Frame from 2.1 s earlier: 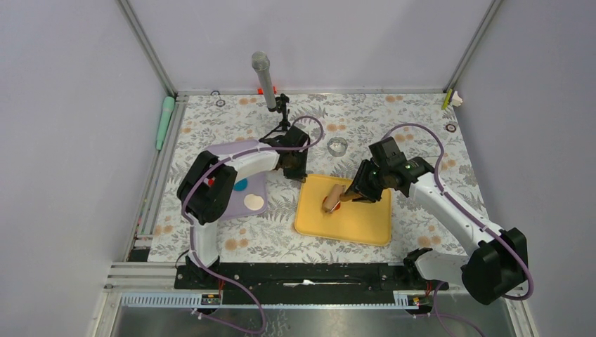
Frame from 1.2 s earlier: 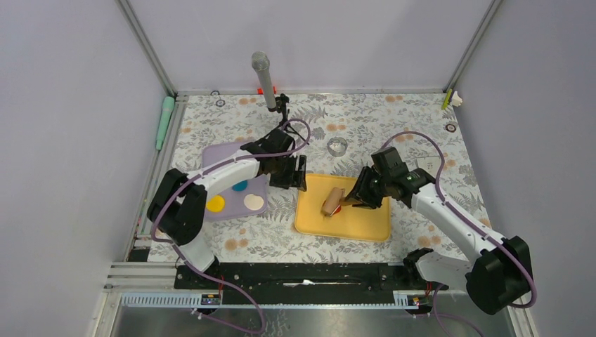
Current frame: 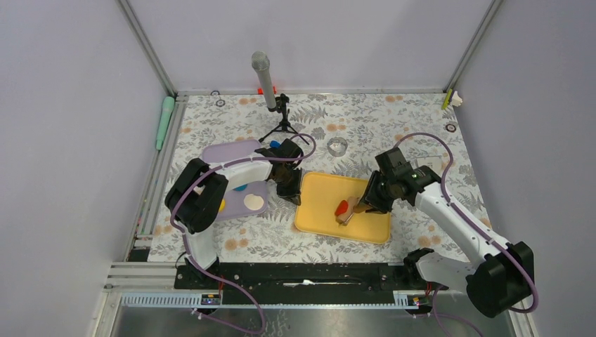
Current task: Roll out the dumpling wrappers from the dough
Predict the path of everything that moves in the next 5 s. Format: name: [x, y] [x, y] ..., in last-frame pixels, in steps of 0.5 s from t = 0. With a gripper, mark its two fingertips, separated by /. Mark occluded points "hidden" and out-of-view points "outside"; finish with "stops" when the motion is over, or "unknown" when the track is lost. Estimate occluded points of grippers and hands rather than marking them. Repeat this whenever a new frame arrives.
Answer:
red dough: [342, 208] [361, 214] [352, 208] [334, 203] [332, 202] [333, 202] [330, 201] [330, 200] [337, 202] [346, 203] [350, 200]
wooden dough roller: [351, 209] [362, 211] [353, 201] [340, 196] [341, 199] [344, 200] [338, 197] [339, 198] [345, 202] [352, 204] [354, 197]
robot's right gripper: [359, 206]/[366, 210] [368, 206]/[376, 209] [360, 194]/[368, 197] [348, 192]/[356, 195] [345, 193]/[352, 196] [353, 199]/[361, 203] [344, 193]/[351, 196] [346, 195]/[353, 199] [355, 197]/[362, 200] [355, 195]/[363, 197] [360, 188]/[368, 190]

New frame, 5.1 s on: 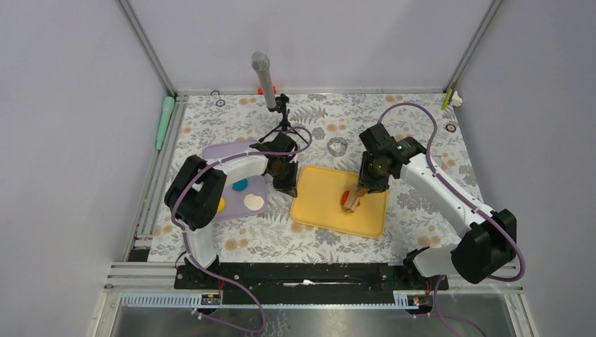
red dough: [350, 199] [348, 202] [346, 203] [345, 201] [332, 192] [341, 202] [347, 201] [351, 203] stops
wooden dough roller: [355, 195] [353, 197] [352, 197] [347, 195] [337, 191] [344, 195] [353, 199] [359, 203] stops
robot's right gripper: [360, 189]/[368, 191] [356, 193]/[364, 195] [358, 196]/[366, 198] [352, 193]/[360, 195] [343, 188]/[351, 191] [351, 194]/[358, 197] [359, 198]/[367, 201] [367, 202]/[375, 206] [362, 199]/[369, 202] stops

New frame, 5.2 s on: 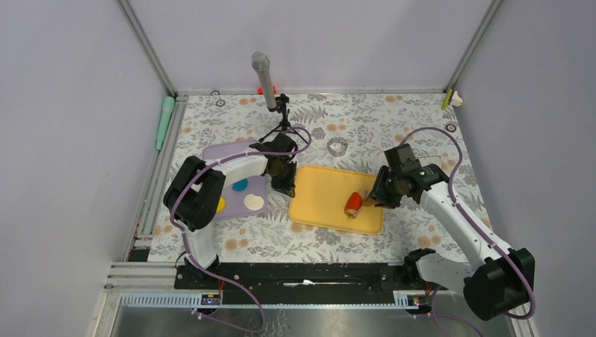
red dough: [354, 203] [359, 208] [348, 207] [339, 207] [336, 207] [338, 206] [340, 206] [342, 205] [338, 204] stops
wooden dough roller: [359, 203] [364, 207] [353, 204] [344, 203] [341, 202] [342, 202] [344, 201] [345, 201] [342, 200] stops
robot's right gripper: [369, 201]/[376, 205] [374, 203]/[382, 206] [351, 195]/[359, 198] [352, 197]/[360, 200] [346, 198]/[354, 200] [345, 196]/[353, 198] [345, 182]/[354, 184] [349, 193]/[357, 195] [341, 189]/[349, 191] [344, 193]/[352, 195] [347, 197]/[355, 199]

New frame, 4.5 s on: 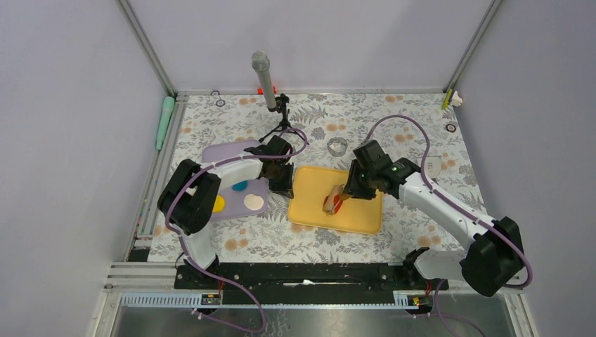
red dough: [332, 203] [335, 203] [337, 204] [340, 205] [341, 206] [350, 209] [358, 214] [350, 209] [336, 201] [330, 197] [329, 196]
wooden dough roller: [338, 197] [340, 199] [342, 200] [345, 202] [343, 200] [355, 208] [362, 213] [354, 207] [340, 199] [333, 196] [333, 196]
robot's left gripper: [292, 196]/[293, 196] [292, 196]/[293, 196] [292, 196]/[293, 196] [292, 196]/[293, 196] [292, 196]/[293, 196] [292, 196]/[293, 196] [292, 196]/[293, 196] [292, 197]/[292, 197] [291, 197]/[292, 197] [291, 196]/[293, 196] [309, 182]/[310, 182]
robot's right gripper: [345, 193]/[353, 196] [347, 196]/[354, 198] [338, 190]/[345, 193] [354, 198]/[361, 201] [348, 195]/[355, 198] [364, 204]/[372, 208] [370, 207]/[378, 211] [362, 199]/[370, 202] [340, 189]/[348, 191] stops

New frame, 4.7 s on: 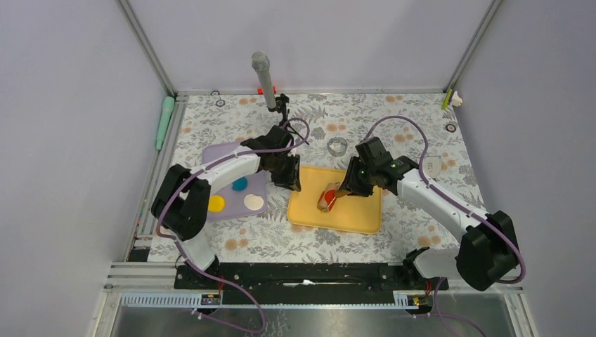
wooden dough roller: [332, 195] [333, 196] [333, 196] [333, 196] [333, 196] [334, 197] [337, 199] [338, 199] [339, 200] [352, 207] [366, 210]
robot's left gripper: [294, 189]/[300, 189] [321, 185]/[322, 185] [319, 196]/[323, 196] [318, 193]/[323, 193] [319, 193]/[323, 193] [314, 194]/[319, 194] [312, 192]/[317, 193] [329, 190]/[330, 190] [323, 196]/[325, 196] [321, 197]/[322, 197] [318, 196]/[320, 196]
robot's right gripper: [341, 191]/[348, 194] [341, 191]/[348, 193] [341, 191]/[348, 193] [341, 191]/[348, 193] [341, 191]/[348, 193] [342, 192]/[349, 195] [345, 196]/[353, 199] [345, 197]/[353, 199] [346, 198]/[354, 200] [356, 204]/[364, 206] [373, 209]/[381, 212]

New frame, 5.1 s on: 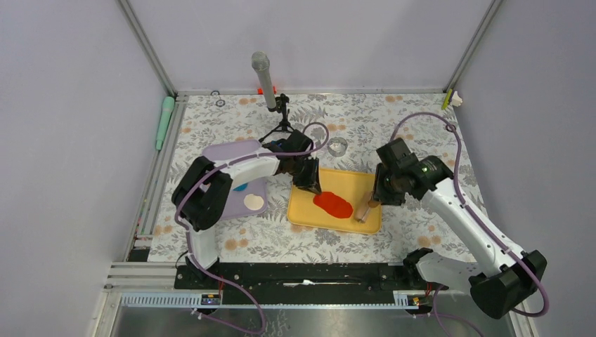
red dough: [332, 205] [332, 205] [333, 204] [336, 202] [336, 200] [336, 199] [336, 200] [335, 200] [327, 201] [319, 202] [319, 203]
wooden dough roller: [367, 206] [352, 190] [356, 177] [372, 168] [376, 171] [376, 175] [373, 176] [371, 178] [354, 188] [336, 198] [338, 193]
robot's left gripper: [318, 192]/[321, 192] [283, 194]/[297, 194] [292, 192]/[293, 192] [306, 177]/[307, 177] [311, 154]/[322, 164] [290, 186]/[308, 187] [292, 198]/[310, 191] [302, 192]/[303, 192] [297, 181]/[298, 181] [290, 188]/[300, 188] [290, 192]/[297, 193]
robot's right gripper: [372, 200]/[381, 202] [352, 183]/[361, 182] [372, 164]/[381, 165] [381, 162]/[390, 163] [388, 171]/[397, 173] [382, 173]/[390, 175] [379, 177]/[388, 179] [379, 176]/[387, 178] [365, 185]/[372, 188] [346, 193]/[353, 197] [345, 187]/[352, 191]

